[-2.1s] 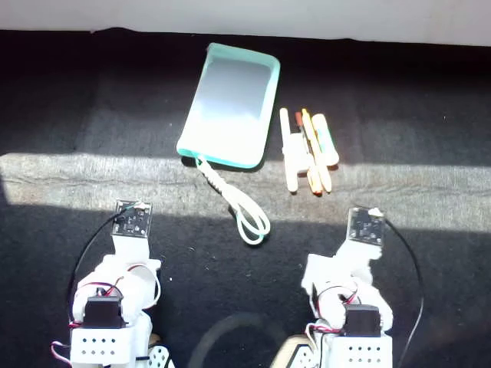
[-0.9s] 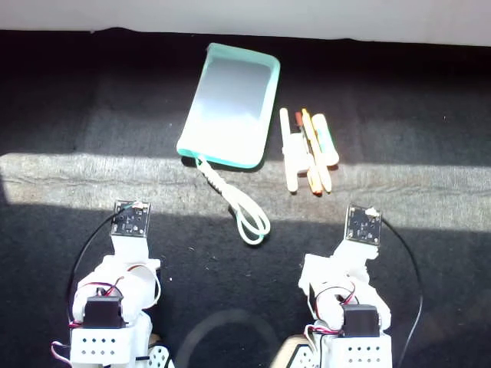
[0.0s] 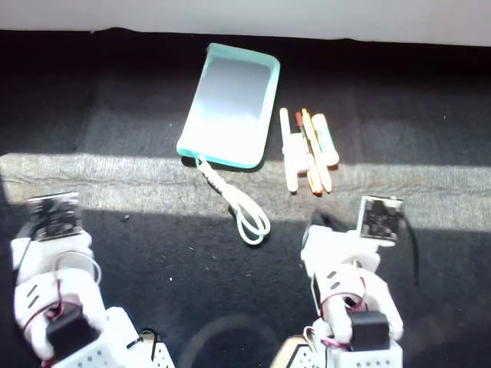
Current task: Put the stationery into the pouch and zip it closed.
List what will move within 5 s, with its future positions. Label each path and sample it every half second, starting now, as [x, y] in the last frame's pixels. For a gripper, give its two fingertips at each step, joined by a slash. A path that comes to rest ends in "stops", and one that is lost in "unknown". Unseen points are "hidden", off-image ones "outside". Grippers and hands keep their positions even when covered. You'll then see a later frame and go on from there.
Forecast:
mint-trimmed zipper pouch: [229, 107] [229, 107] [229, 107] [229, 107] [229, 107] [229, 107] [229, 107] [234, 109] [245, 113] [238, 134] [237, 139]
left gripper: [68, 242]/[74, 241] [59, 179]/[65, 176] [55, 161]/[61, 158] [87, 188]/[93, 187] [90, 186]/[96, 186] [90, 186]/[96, 186] [90, 186]/[96, 186] [89, 185]/[95, 184] [81, 172]/[92, 171] [72, 148]/[102, 147] [85, 146]/[129, 146]
right gripper: [315, 210]/[321, 211] [336, 179]/[341, 179] [341, 159]/[347, 160] [315, 175]/[322, 174] [226, 152]/[242, 146] [198, 162]/[222, 152] [199, 167]/[220, 159] [211, 165]/[217, 161] [220, 132]/[226, 129] [216, 132]/[221, 128] [223, 135]/[228, 131]

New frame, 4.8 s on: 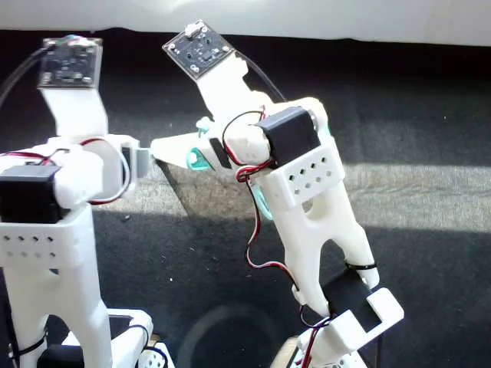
mint-trimmed zipper pouch: [238, 140] [236, 137] [236, 136] [236, 134] [236, 133] [236, 131] [236, 129] [235, 128] [232, 129] [228, 131] [218, 136]
left gripper: [77, 147]/[119, 147] [97, 143]/[144, 144] [130, 139]/[175, 143] [136, 138]/[181, 143] [139, 136]/[183, 140] [145, 133]/[182, 138] [160, 131]/[174, 133] [170, 136]/[176, 137] [171, 140]/[177, 140] [163, 139]/[170, 139] [152, 143]/[159, 142]
right gripper: [223, 136]/[229, 132] [222, 133]/[228, 130] [224, 132]/[229, 128] [224, 132]/[229, 129] [224, 133]/[229, 129] [224, 133]/[230, 130] [225, 133]/[230, 130] [230, 140]/[235, 136] [233, 144]/[239, 140] [241, 142]/[246, 138] [278, 132]/[283, 129]

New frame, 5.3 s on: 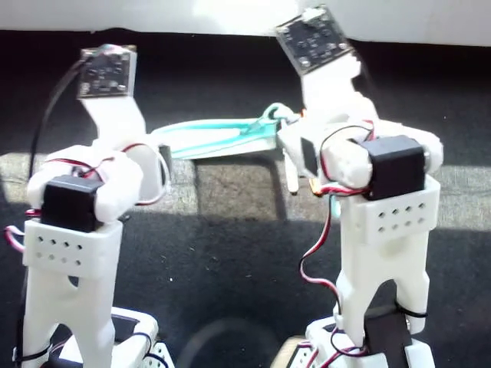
mint-trimmed zipper pouch: [213, 140] [200, 141] [188, 148] [180, 159] stops
white pen: [288, 150] [288, 150] [288, 150] [288, 150] [288, 150] hidden [278, 151] [289, 172] [303, 199] [309, 224] [310, 250]
left gripper: [146, 145]/[152, 144] [136, 144]/[142, 143] [126, 144]/[132, 143] [117, 147]/[123, 146] stops
right gripper: [300, 126]/[305, 123] [300, 125]/[307, 123] [305, 124]/[329, 124] [306, 124]/[345, 123] [293, 126]/[315, 122] [279, 128]/[297, 125] [273, 129]/[284, 128] [282, 149]/[292, 147] [295, 172]/[304, 171] [299, 198]/[308, 196] [298, 225]/[307, 222]

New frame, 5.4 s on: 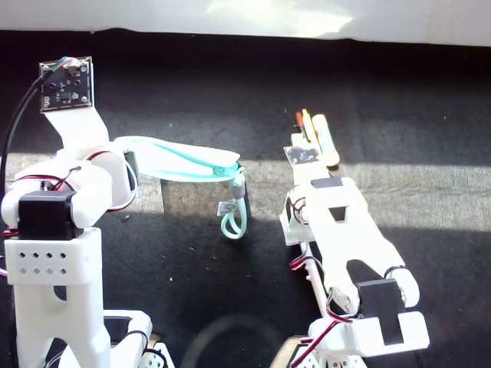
mint-trimmed zipper pouch: [180, 160] [180, 160] [180, 160] [181, 162] [182, 165] [189, 165] [203, 159] [209, 149] [215, 140] [217, 135] [215, 133]
white pen: [311, 270] [307, 272] [306, 275] [310, 260] [313, 233] [320, 192] [331, 132] [282, 109] [233, 86] [209, 80] hidden
left gripper: [114, 148]/[120, 146] [114, 148]/[120, 146] [114, 148]/[120, 146] [115, 149]/[121, 148] [117, 152]/[123, 150] [125, 148]/[131, 147] [143, 136]/[150, 134] [151, 120]/[157, 119] [158, 104]/[164, 104] [160, 97]/[166, 96] [159, 93]/[165, 93]
right gripper: [297, 246]/[306, 243] [292, 247]/[301, 243] [290, 251]/[300, 247] [293, 230]/[303, 226] [296, 193]/[307, 188] [308, 150]/[325, 145] [333, 98]/[363, 92] [275, 72]/[301, 66] [218, 46]/[239, 40] [196, 46]/[220, 36] [251, 39]/[284, 31]

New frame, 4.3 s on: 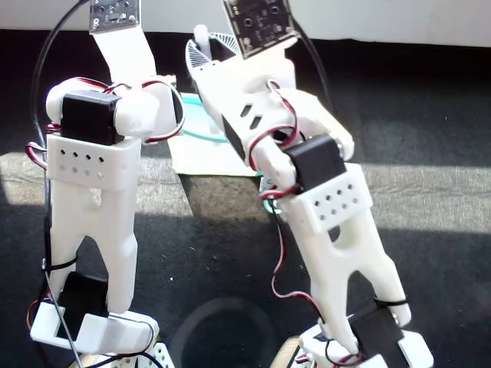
mint-trimmed zipper pouch: [217, 136] [216, 134] [214, 130] [207, 128] [203, 127] stops
left gripper: [160, 98]/[166, 97] [160, 96]/[166, 95] [156, 90]/[163, 89] [147, 86]/[153, 86] [141, 84]/[147, 84] [141, 84]/[147, 84] [141, 84]/[147, 84] [141, 86]/[147, 85] stops
right gripper: [190, 41]/[210, 34] [205, 52]/[236, 41] [321, 20]/[357, 17] [305, 93]/[335, 91] [296, 142]/[321, 139] [294, 150]/[318, 147] [290, 152]/[312, 148] [289, 151]/[311, 147] [290, 159]/[311, 154] [288, 157]/[307, 153] [274, 158]/[295, 152]

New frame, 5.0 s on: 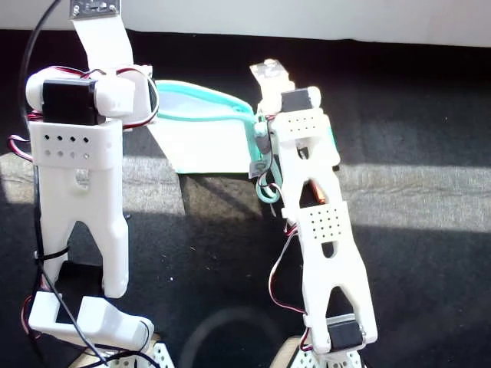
mint-trimmed zipper pouch: [203, 130] [203, 130] [203, 130] [203, 130] [203, 130] [203, 130] [203, 130] [210, 125] stops
white eraser in sleeve: hidden hidden hidden hidden hidden hidden [176, 61] [197, 63] [206, 66] hidden hidden
left gripper: [140, 89]/[146, 88] [140, 89]/[146, 88] [140, 89]/[146, 88] [140, 89]/[146, 88] [140, 89]/[146, 88] [140, 89]/[147, 88] [141, 89]/[147, 88] [152, 89]/[158, 89] stops
right gripper: [274, 158]/[295, 152] [281, 168]/[298, 162] [284, 166]/[299, 160] [302, 135]/[317, 131] [302, 106]/[318, 102] [230, 83]/[252, 74] [157, 60]/[186, 46] [180, 60]/[204, 49] [191, 64]/[213, 53] [198, 81]/[228, 69] [292, 40]/[331, 32]

